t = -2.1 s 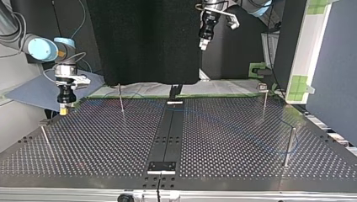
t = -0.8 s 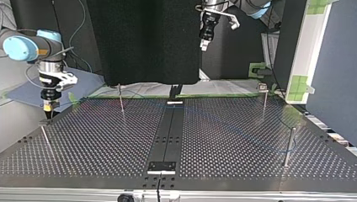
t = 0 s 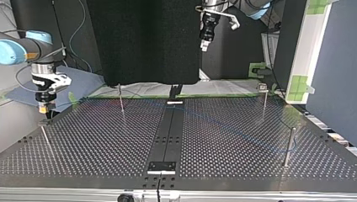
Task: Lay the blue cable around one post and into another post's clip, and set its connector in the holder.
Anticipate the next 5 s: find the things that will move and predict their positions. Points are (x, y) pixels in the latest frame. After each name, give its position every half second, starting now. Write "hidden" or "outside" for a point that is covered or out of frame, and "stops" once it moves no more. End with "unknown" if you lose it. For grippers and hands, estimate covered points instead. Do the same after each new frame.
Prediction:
robot's right gripper: (47, 108) (44, 112) (39, 113) (42, 112) (42, 114) (42, 117) (45, 116) (47, 118) (46, 118) stops

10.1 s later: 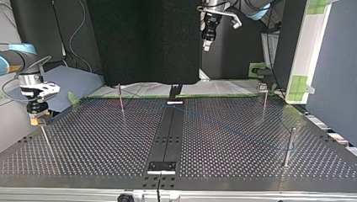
robot's left gripper: (205, 48) (206, 48) (206, 48) (206, 48) (206, 47) (206, 47) (206, 47) (206, 47) (204, 53) (210, 55) (211, 55)
robot's right gripper: (40, 119) (37, 118) (33, 116) (32, 108) (33, 101) (51, 101) (73, 94) (93, 93) (115, 88) (127, 87) (143, 80)

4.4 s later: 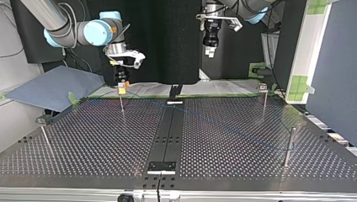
robot's left gripper: (209, 55) (211, 55) (211, 58) (214, 59) (209, 64) stops
robot's right gripper: (124, 88) (139, 82) (158, 71) (152, 70) (153, 66) stops

